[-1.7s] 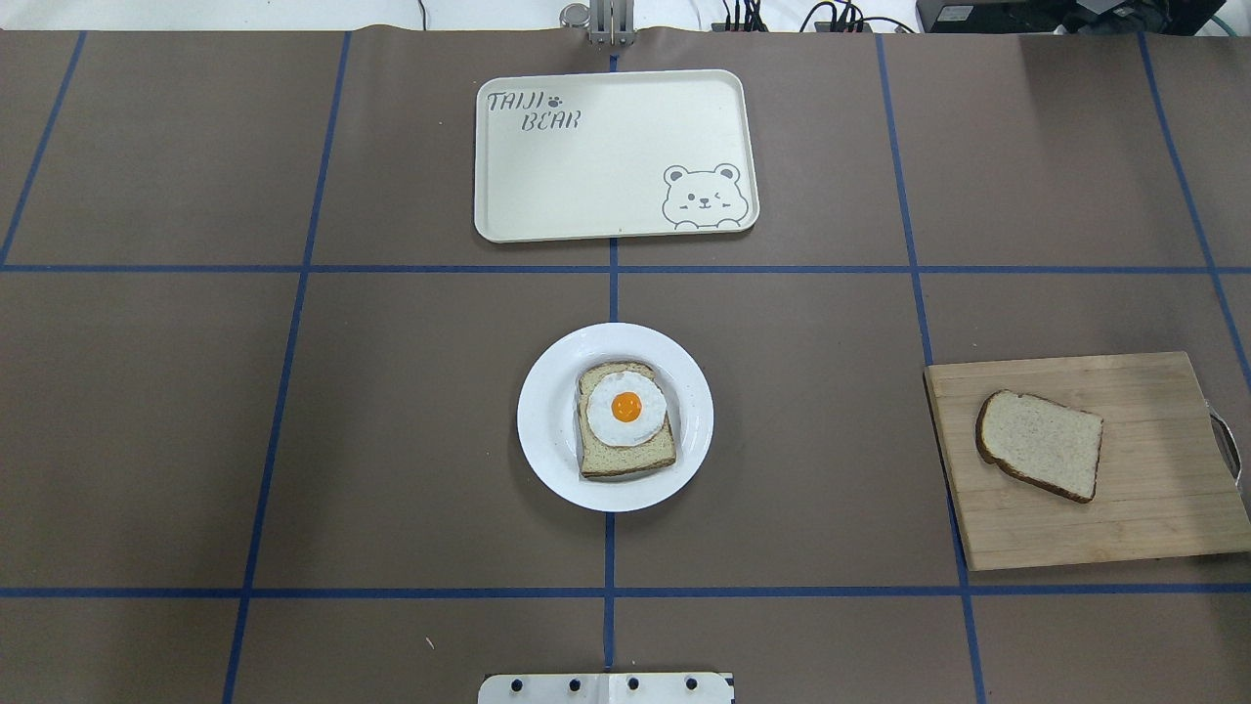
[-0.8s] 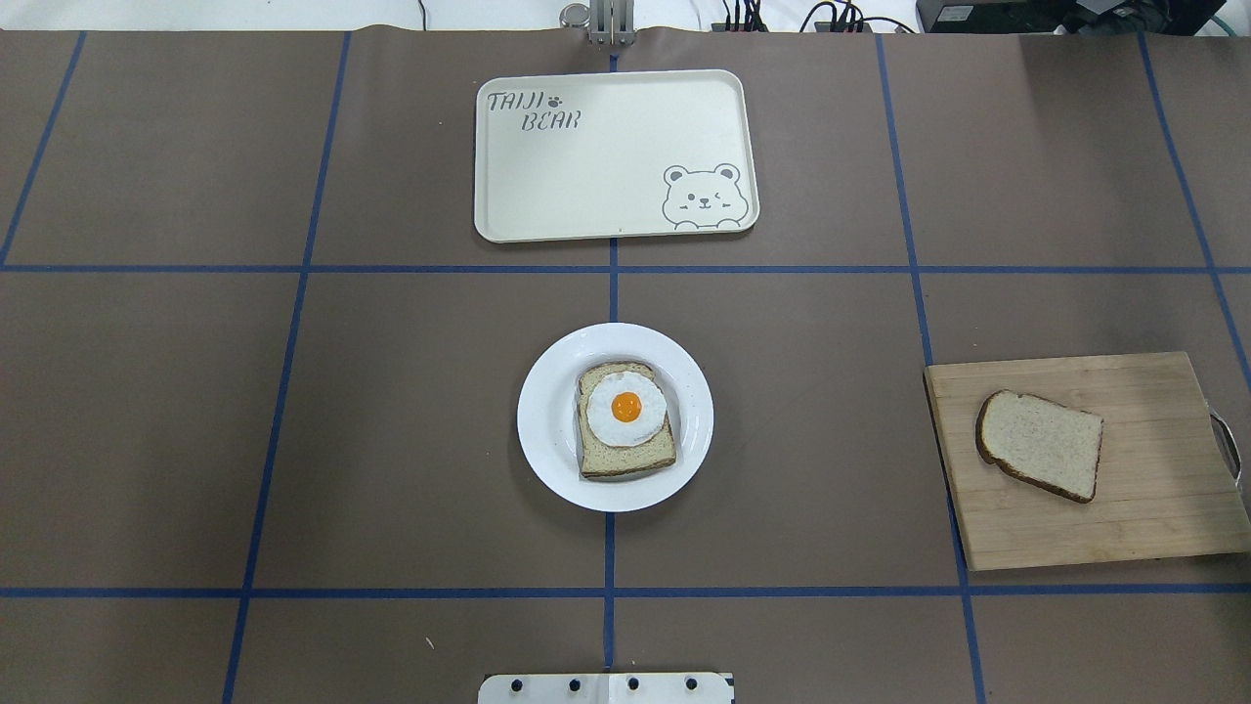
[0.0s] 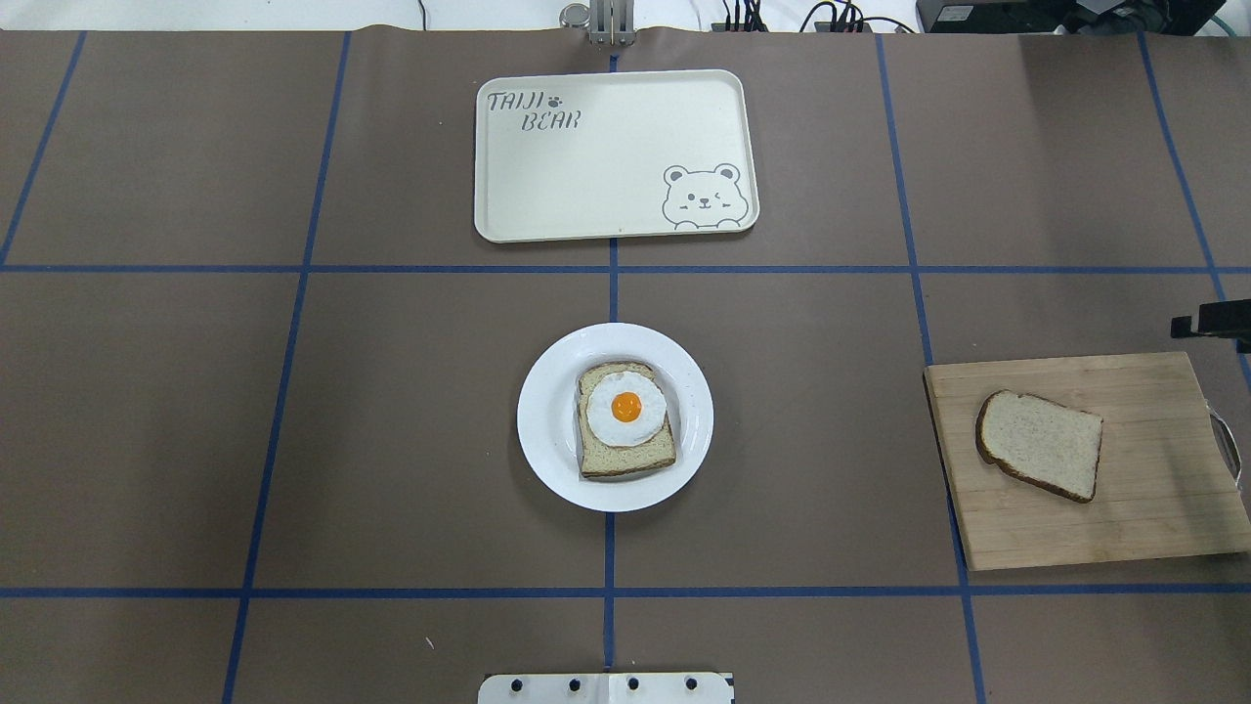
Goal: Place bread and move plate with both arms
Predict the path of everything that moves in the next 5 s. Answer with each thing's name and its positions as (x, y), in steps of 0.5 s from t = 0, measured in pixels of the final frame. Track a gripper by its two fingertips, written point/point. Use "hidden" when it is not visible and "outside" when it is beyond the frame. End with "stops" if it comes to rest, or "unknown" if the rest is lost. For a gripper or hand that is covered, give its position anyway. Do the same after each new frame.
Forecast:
plain bread slice: (1040, 444) (1040, 444) (1040, 444) (1040, 444) (1041, 445) (1042, 447) (1037, 450) (1028, 450) (1026, 443) (1021, 414) (887, 354)
robot's right gripper: (1175, 327)/(1238, 339) (1091, 395)/(1149, 418) (1089, 435)/(1138, 452) (1080, 442)/(1121, 454) (1067, 441)/(1104, 451) (1082, 446)/(1090, 448) (1085, 450)/(1090, 451) (1086, 446)/(1088, 446) (1089, 436)/(1091, 437) (1090, 409)/(1092, 410) (1009, 330)/(1010, 331)

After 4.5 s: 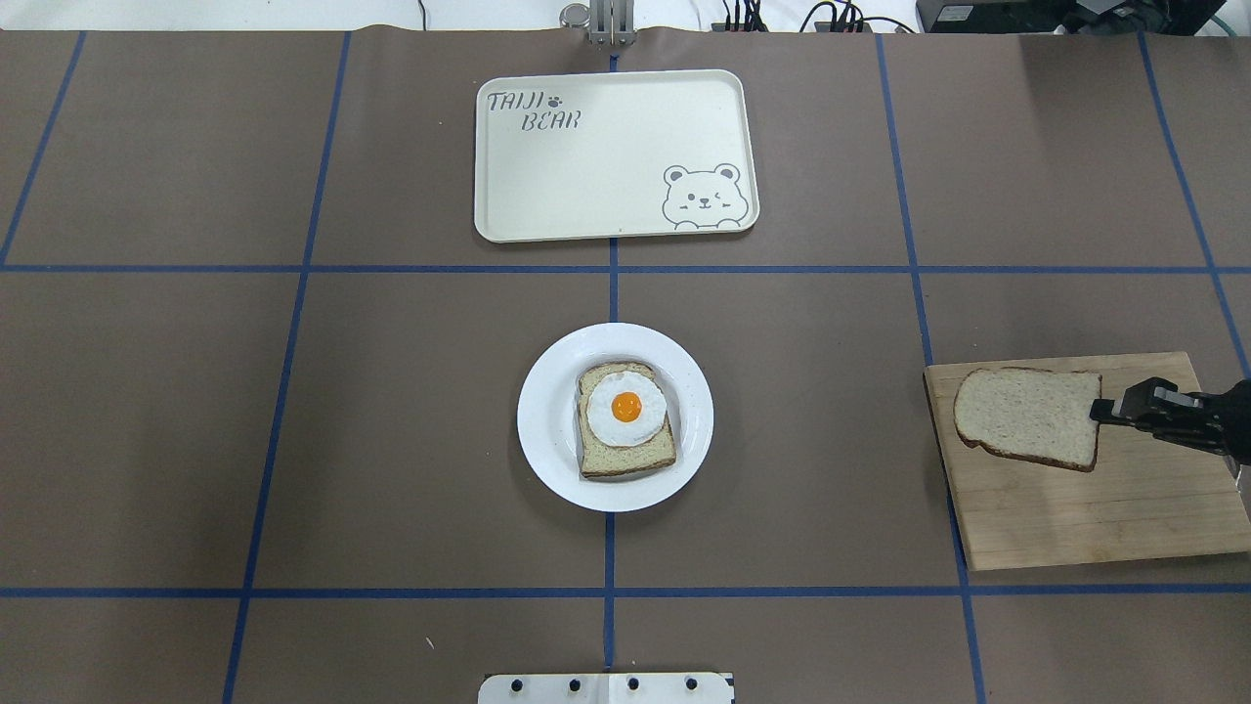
plain bread slice: (1028, 417) (894, 357) (759, 298) (679, 316) (637, 369) (629, 384) stops
robot's left gripper: outside outside outside outside outside outside outside outside/(17, 156) (94, 168)/(179, 166) (356, 287)/(413, 254) (454, 384)/(500, 356)
robot's right gripper: (1092, 411)/(1093, 412) (1015, 334)/(1016, 336) (831, 287)/(832, 289) (696, 352)/(698, 354) (655, 402)/(657, 404) (648, 398)/(683, 431) (761, 305)/(842, 336) (955, 220)/(1045, 225) (1068, 208)/(1158, 208) (1180, 196)/outside outside

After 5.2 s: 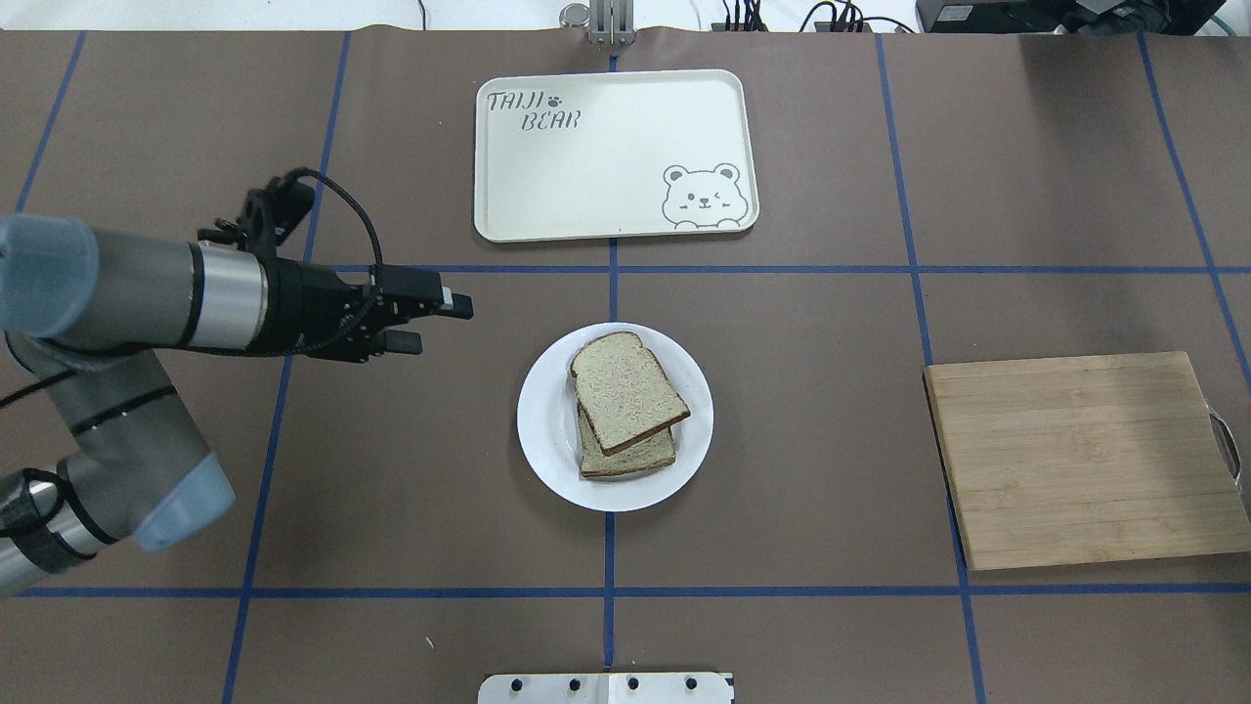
plain bread slice: (629, 391) (631, 391) (638, 390) (666, 401) (705, 380) (690, 307) (650, 224) (610, 141) (590, 99) stops
white round plate: (616, 417) (617, 416) (624, 415) (641, 413) (664, 392) (652, 323) (619, 247) (587, 170) (567, 133) stops
bread slice with fried egg: (625, 420) (627, 420) (634, 418) (654, 418) (679, 402) (669, 332) (637, 253) (604, 175) (582, 139) stops
robot's left gripper: (471, 411)/(515, 386) (500, 457)/(536, 443) (547, 463)/(565, 454) (559, 466)/(570, 460) (599, 446)/(601, 444) (611, 345)/(612, 342) (583, 206)/(584, 202) (558, 181)/(563, 170) (509, 224)/(551, 176) (346, 206)/(411, 180) (44, 130)/(132, 162)

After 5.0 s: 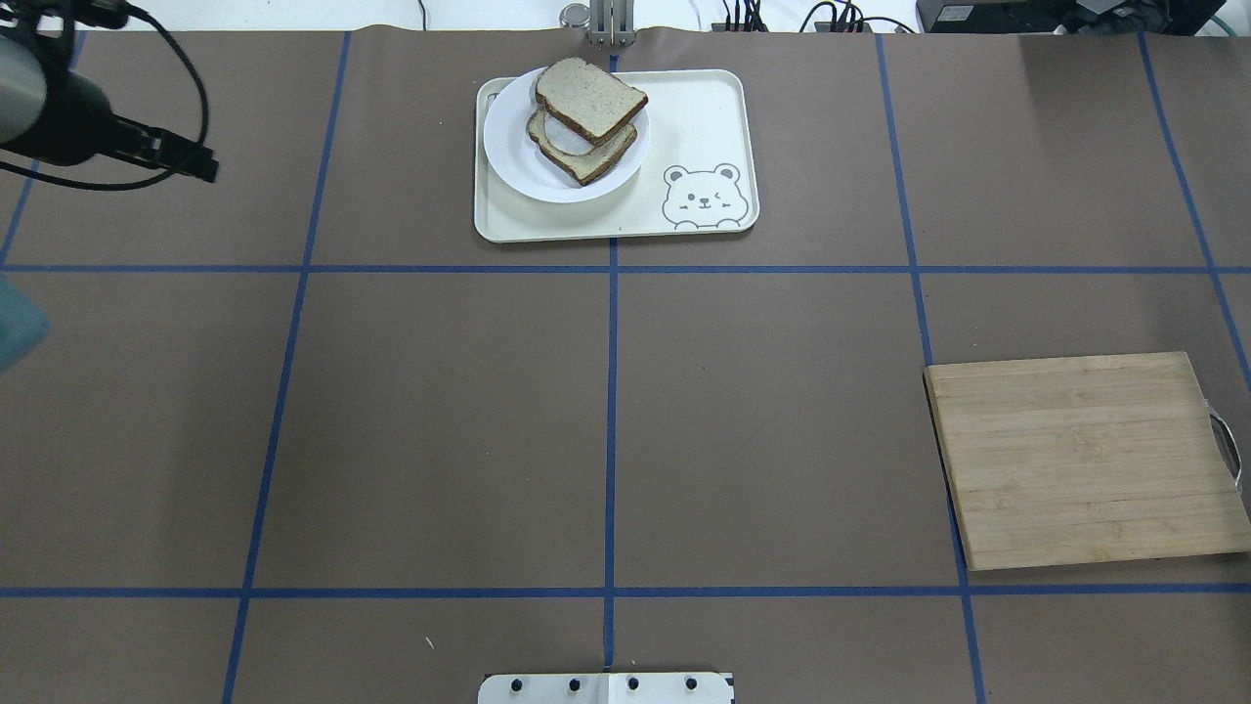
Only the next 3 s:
robot's left gripper: (16, 123)/(106, 157) outside outside outside outside outside outside

